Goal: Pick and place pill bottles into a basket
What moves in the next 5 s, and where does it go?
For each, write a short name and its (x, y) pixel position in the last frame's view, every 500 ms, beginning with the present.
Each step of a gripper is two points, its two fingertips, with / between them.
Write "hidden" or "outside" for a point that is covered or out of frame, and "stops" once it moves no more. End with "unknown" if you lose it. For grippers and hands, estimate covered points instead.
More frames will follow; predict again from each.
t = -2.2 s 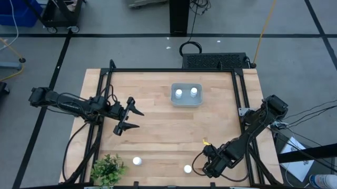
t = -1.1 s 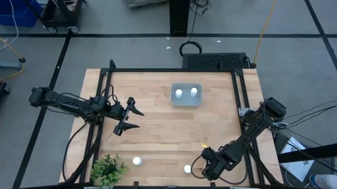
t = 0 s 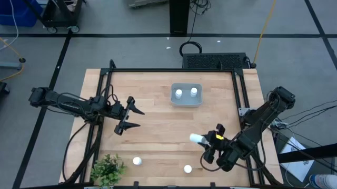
white pill bottle: (198, 139) (195, 132) (192, 122) (188, 101) (188, 88) (189, 87) hidden hidden hidden hidden hidden
robot's right gripper: (198, 141)/(201, 136) (196, 136)/(199, 130) (194, 126)/(198, 121) (190, 103)/(193, 98) (188, 88)/(192, 84) (189, 89)/(192, 85) (194, 92)/(197, 89) (193, 97)/(196, 94) (192, 98)/(195, 94) stops

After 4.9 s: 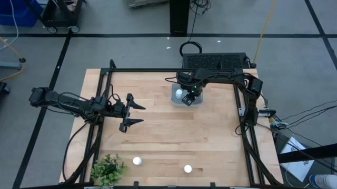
robot's left gripper: (146, 109)/(144, 120) (146, 109)/(144, 120) (146, 109)/(144, 120) (146, 109)/(144, 120) (146, 109)/(144, 120) (146, 110)/(143, 120) (146, 114)/(142, 125) (144, 121)/(139, 131) (141, 124)/(138, 135) (138, 132)/(136, 143) (136, 145)/(136, 156)
robot's right gripper: (192, 100)/(195, 96) (191, 101)/(195, 96) (193, 102)/(196, 97) (194, 97)/(198, 92) (186, 108)/(189, 102) (185, 150)/(182, 140) (196, 160)/(192, 150) stops

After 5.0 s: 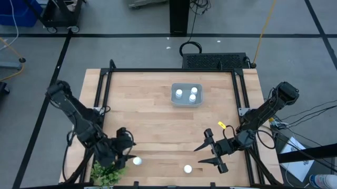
white pill bottle: (137, 161) (137, 161) (137, 161) (137, 161) (138, 162) (138, 161) (139, 158) (141, 155) (143, 142) (148, 113) (156, 92)
robot's left gripper: (136, 145)/(136, 156) (136, 154)/(137, 165) (135, 156)/(137, 167) (135, 155)/(136, 166) (137, 155)/(137, 166) (137, 155)/(138, 165) (139, 157)/(139, 165) (140, 156)/(140, 163) (145, 140)/(146, 147) (146, 109)/(146, 116) (153, 88)/(154, 94)

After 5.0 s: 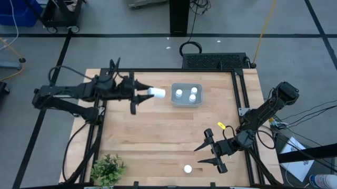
white pill bottle: (156, 92) (171, 88) (178, 88) (181, 90) (181, 94) (182, 96) (182, 99) stops
robot's left gripper: (153, 88)/(154, 94) (168, 83)/(169, 89) (179, 84)/(179, 89) (181, 87)/(182, 92) (182, 92)/(182, 97) (182, 96)/(182, 101) (182, 97)/(182, 102) (182, 96)/(182, 103) (183, 96)/(183, 105) (184, 89)/(184, 99) (174, 79)/(173, 89)

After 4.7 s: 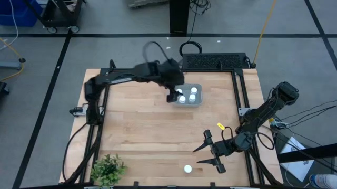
robot's left gripper: (182, 84)/(182, 94) (166, 84)/(163, 95) (150, 107)/(145, 118) (145, 119)/(142, 127) (142, 123)/(140, 130) stops
robot's right gripper: (197, 162)/(193, 152) (197, 162)/(193, 152) (197, 162)/(193, 152) (197, 162)/(193, 151) (193, 155)/(192, 145) (189, 143)/(190, 134) (187, 151)/(188, 138) (182, 164)/(183, 150) (185, 169)/(186, 157) (185, 172)/(186, 160) (186, 174)/(187, 162)

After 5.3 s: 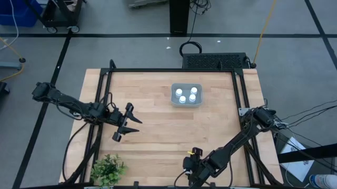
white pill bottle: (187, 169) hidden (187, 169) hidden (181, 157) (186, 144) (191, 130) (192, 116) (192, 97) (191, 80) (189, 74)
robot's right gripper: (186, 174)/(188, 162) (185, 174)/(187, 163) (186, 173)/(188, 165) (184, 172)/(185, 165) (179, 161)/(180, 153) (183, 148)/(186, 141) (190, 133)/(195, 128) (190, 118)/(195, 113) (186, 100)/(191, 94) (188, 81)/(194, 76) (187, 74)/(192, 68)

